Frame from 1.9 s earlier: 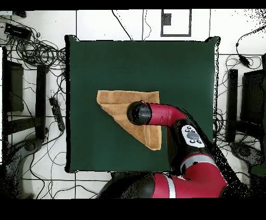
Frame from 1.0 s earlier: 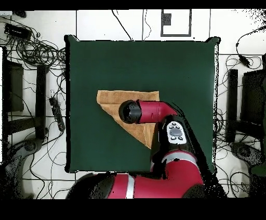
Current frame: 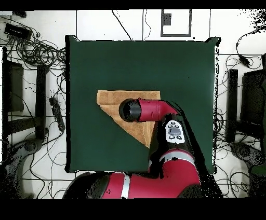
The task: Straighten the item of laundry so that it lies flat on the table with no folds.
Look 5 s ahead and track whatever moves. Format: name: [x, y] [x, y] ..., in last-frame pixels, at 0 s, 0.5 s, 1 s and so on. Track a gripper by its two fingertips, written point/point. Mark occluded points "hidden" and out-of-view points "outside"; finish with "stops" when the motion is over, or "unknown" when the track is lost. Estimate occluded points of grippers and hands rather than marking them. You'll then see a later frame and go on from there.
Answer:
orange towel: [136, 113] [136, 113] [136, 113] [136, 113] [135, 112] [133, 115] [132, 117] [130, 119] stops
gripper: [135, 110]/[141, 105] [135, 110]/[141, 105] [136, 108]/[137, 106] [136, 106]/[136, 106] [136, 105]/[136, 105] [135, 111]/[135, 111] [130, 117]/[130, 117] [125, 120]/[126, 120] stops

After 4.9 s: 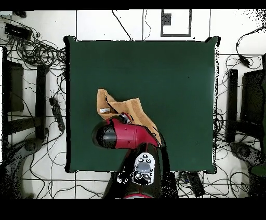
gripper: [124, 119]/[124, 119] [121, 121]/[124, 118] [117, 123]/[122, 117] [117, 122]/[123, 117] [122, 116]/[128, 111] [132, 110]/[139, 105] [131, 107]/[138, 103] [134, 105]/[141, 101] [133, 108]/[140, 104] stops

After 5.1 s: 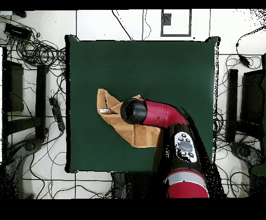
gripper: [134, 109]/[141, 104] [135, 111]/[142, 107] [137, 116]/[144, 111] [136, 114]/[142, 110] [133, 113]/[140, 109] [129, 111]/[136, 107] [126, 116]/[132, 112] [124, 119]/[131, 115] [125, 121]/[131, 117] [127, 121]/[133, 116] [135, 116]/[142, 111]

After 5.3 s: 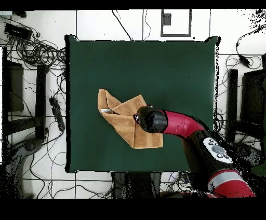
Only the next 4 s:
orange towel: [132, 121] [132, 121] [131, 121] [130, 122] [130, 125] [130, 128] [131, 129] [132, 127] [133, 125]
gripper: [138, 115]/[144, 110] [135, 115]/[141, 111] [127, 116]/[133, 111] [127, 116]/[133, 111] [128, 128]/[134, 123] [132, 141]/[138, 136] [134, 141]/[140, 137] [136, 138]/[143, 133] [146, 123]/[153, 120]

